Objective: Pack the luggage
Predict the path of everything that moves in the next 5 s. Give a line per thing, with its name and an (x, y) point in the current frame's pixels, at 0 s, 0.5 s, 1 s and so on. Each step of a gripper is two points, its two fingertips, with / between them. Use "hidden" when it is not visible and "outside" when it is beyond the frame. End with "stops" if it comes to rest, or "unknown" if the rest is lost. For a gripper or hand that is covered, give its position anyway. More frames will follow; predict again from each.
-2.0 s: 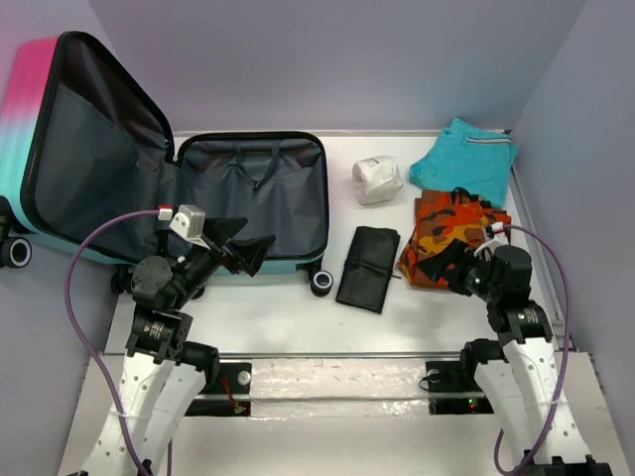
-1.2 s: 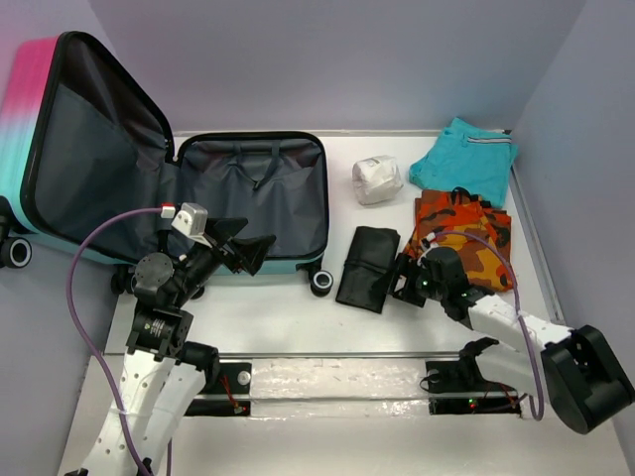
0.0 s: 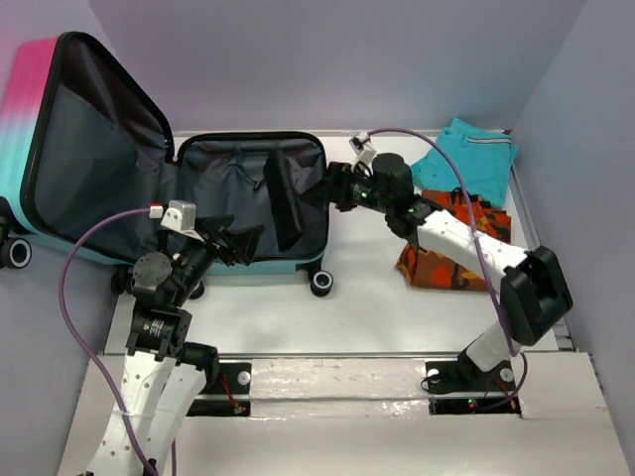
black roll-up pouch: (284, 200) (237, 213) stops
white wrapped bundle: hidden (377, 179) (379, 180) (373, 167) (265, 222) (268, 213) stops
robot's left gripper: (234, 214)/(263, 223) (234, 215)/(263, 223) (234, 215)/(263, 224) (235, 215)/(263, 224) (235, 215)/(264, 223) (309, 228)/(330, 236) (403, 261)/(428, 272) (412, 266)/(412, 266) (366, 254)/(366, 254) (381, 237)/(406, 245) (408, 233)/(427, 239)
robot's right gripper: (304, 195)/(323, 194) (366, 150)/(396, 151) (383, 166)/(406, 169) (390, 166)/(390, 166) (301, 156)/(322, 151) (408, 166)/(437, 170) (462, 175)/(494, 185) (456, 184)/(487, 193) (430, 211)/(460, 221) (467, 219)/(491, 240) (492, 235)/(511, 261)

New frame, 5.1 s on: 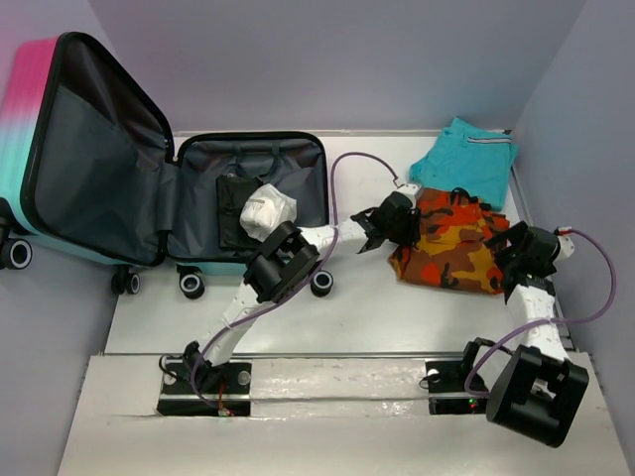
white wrapped bundle: (268, 213) (268, 213) (268, 213) (268, 213) (268, 213) (268, 213) (268, 213) (268, 213) (270, 215) (279, 220) (279, 220)
orange camouflage garment: (452, 240) (431, 238) (412, 233) (406, 229) (408, 231) (407, 231) (383, 203) (305, 161) (232, 198) (238, 198) (238, 198)
robot's left gripper: (411, 236)/(420, 238) (381, 231)/(381, 231) (374, 229)/(391, 233) (379, 226)/(384, 227) (382, 229)/(387, 230) (381, 228)/(386, 229) (381, 204)/(386, 205) (249, 132)/(255, 131) (175, 170)/(204, 154) (239, 173)/(273, 170) (237, 208)/(270, 214)
robot's right gripper: (493, 240)/(511, 267) (474, 244)/(492, 270) (445, 235)/(458, 255) (427, 233)/(438, 249) (434, 237)/(450, 256) (433, 244)/(434, 246) (429, 217)/(431, 219) (314, 146)/(316, 147) (248, 174)/(268, 177) (376, 132)/(394, 142) (444, 170)/(465, 185)

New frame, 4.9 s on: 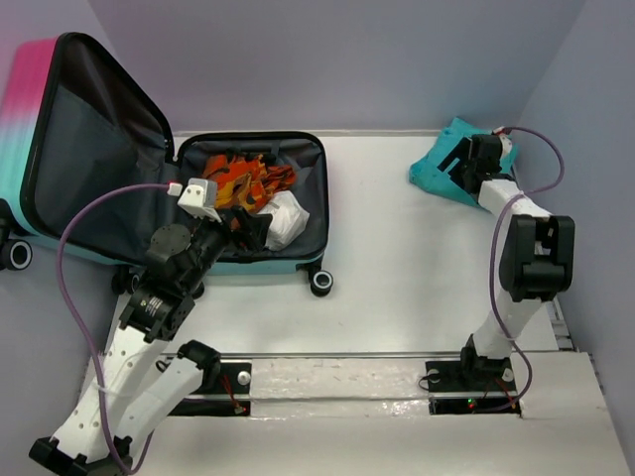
folded turquoise garment: (466, 165) (466, 165) (448, 187) (422, 224) (422, 224) (422, 223) (421, 220) (423, 218) (413, 199) (312, 196) (243, 195)
robot's left gripper: (238, 208)/(271, 214) (238, 211)/(272, 218) (251, 209)/(282, 219) (321, 226)/(349, 237) (372, 204)/(402, 211) (368, 198)/(396, 201) (380, 198)/(401, 199) (397, 198)/(399, 198) (399, 164)/(401, 164) (257, 103)/(259, 102) (177, 180)/(203, 163)
robot's right gripper: (445, 165)/(465, 181) (449, 174)/(466, 180) (428, 199)/(433, 200) (413, 219)/(437, 226) (453, 240)/(473, 262) (448, 246)/(464, 270) (446, 242)/(457, 260) (451, 249)/(452, 250) (446, 225)/(446, 226) (335, 165)/(335, 166) (274, 190)/(291, 194)

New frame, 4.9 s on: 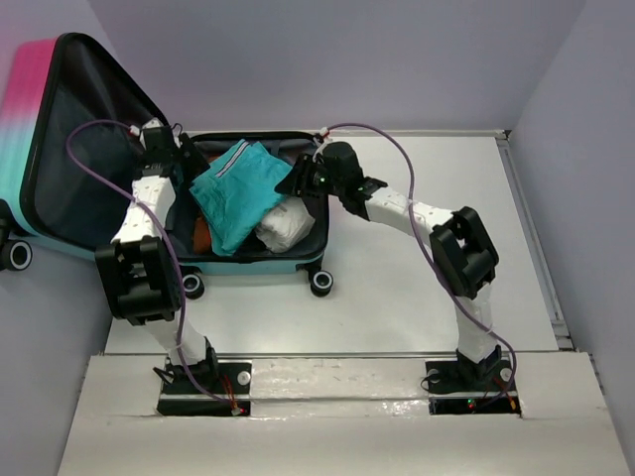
pink and teal suitcase: (161, 176) (161, 176) (161, 176) (184, 174) (207, 172) (241, 174) (265, 187) (272, 190) (272, 190) (283, 190) (303, 196)
white wrapped bundle: (285, 223) (287, 224) (290, 225) (296, 225) (303, 224) (312, 225) hidden hidden hidden hidden hidden
orange camouflage garment: (238, 198) (238, 198) (238, 198) (245, 198) (251, 198) hidden hidden hidden hidden hidden hidden
folded turquoise garment: (243, 195) (245, 195) (246, 194) (253, 194) (260, 193) (271, 192) hidden hidden hidden hidden hidden
robot's left gripper: (177, 184)/(203, 166) (171, 147)/(206, 131) (106, 256)/(137, 225) (88, 268)/(109, 242) (96, 234)/(97, 233) (188, 207)/(196, 206) (308, 190)/(341, 218) (167, 153)/(168, 152) (158, 187)/(158, 187) (186, 216)/(186, 216) (251, 253)/(251, 253)
robot's right gripper: (276, 188)/(286, 191) (284, 182)/(307, 181) (320, 217)/(341, 211) (324, 232)/(343, 223) (326, 240)/(345, 231) (328, 231)/(350, 227) (399, 213)/(401, 214) (391, 224)/(391, 224) (378, 214)/(378, 214) (362, 199)/(362, 199) (387, 157)/(388, 157)

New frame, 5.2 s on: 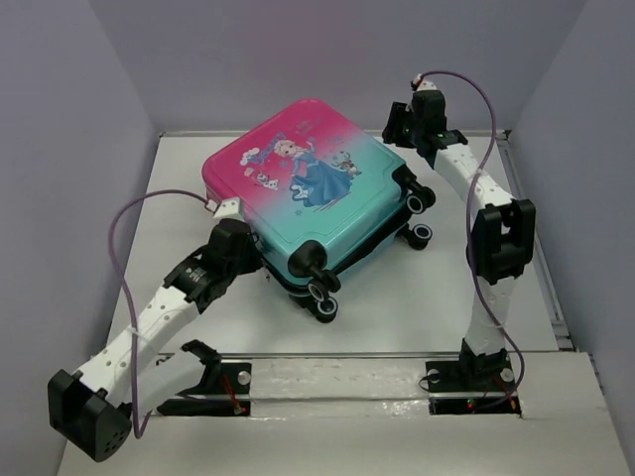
pink and teal suitcase: (311, 201) (311, 201) (310, 201) (303, 201) (310, 205) (322, 204) (330, 202) (334, 199) (330, 193) (328, 186) (326, 186)
robot's left gripper: (252, 253)/(258, 252) (197, 97)/(211, 90) (204, 128)/(204, 128) (234, 164)/(234, 164) (217, 218)/(217, 218) (258, 254)/(259, 254) (256, 236)/(264, 233) (237, 236)/(250, 230) (262, 259)/(265, 258) (211, 139)/(226, 128) (207, 131)/(220, 120)
robot's right gripper: (385, 134)/(400, 137) (411, 187)/(411, 187) (393, 245)/(393, 245) (379, 224)/(379, 224) (379, 179)/(379, 179) (318, 105)/(339, 107) (415, 154)/(415, 154) (423, 252)/(423, 252) (410, 220)/(410, 220) (410, 211)/(410, 211) (405, 217)/(405, 217)

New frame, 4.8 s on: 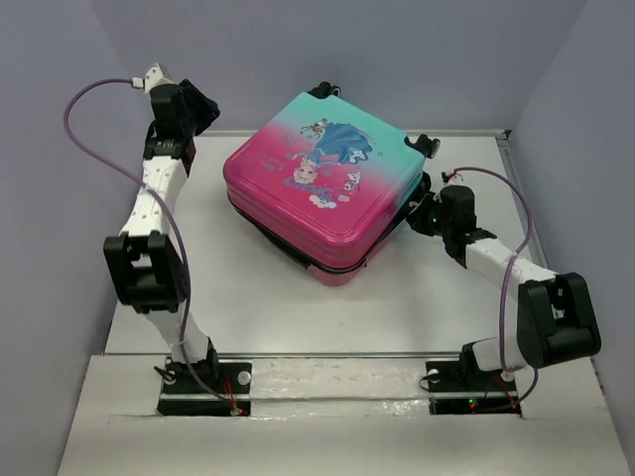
pink and teal suitcase: (326, 186) (326, 186) (319, 187) (313, 184) (309, 182) (305, 180) stops
robot's left gripper: (200, 115)/(214, 103) (235, 148)/(247, 139) (238, 184)/(246, 175) (214, 192)/(228, 173) (237, 159)/(238, 159) (311, 273)/(311, 273) (295, 248)/(295, 248) (284, 238)/(284, 238) (282, 247)/(287, 246) (327, 266)/(332, 267) (348, 242)/(352, 243)
robot's right gripper: (405, 217)/(405, 217) (404, 218)/(404, 218) (396, 217)/(396, 217) (383, 182)/(393, 185) (387, 193)/(393, 194) (394, 222)/(394, 222) (381, 234)/(390, 231) (375, 233)/(383, 228) (378, 229)/(379, 228) (380, 229)/(380, 229) (376, 253)/(376, 253)

